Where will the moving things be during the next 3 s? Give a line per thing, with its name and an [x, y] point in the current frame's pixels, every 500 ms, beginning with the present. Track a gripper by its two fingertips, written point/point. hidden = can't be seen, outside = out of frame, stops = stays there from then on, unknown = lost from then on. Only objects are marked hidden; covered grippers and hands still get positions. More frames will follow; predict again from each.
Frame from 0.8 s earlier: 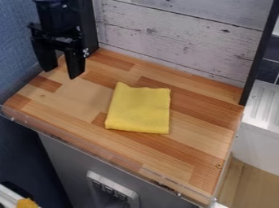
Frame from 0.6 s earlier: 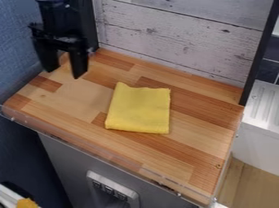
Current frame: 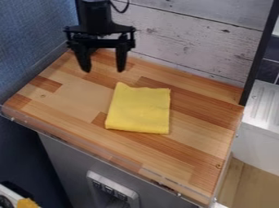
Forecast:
folded yellow cloth: [139, 109] [139, 109] [139, 109] [139, 109] [138, 110] [136, 110] [134, 111]
black robot gripper: [88, 71]/[120, 71] [114, 73]/[145, 68] [129, 76]/[158, 68] [140, 82]/[158, 77] [139, 92]/[151, 89] [135, 103]/[143, 101] [130, 114]/[136, 113]

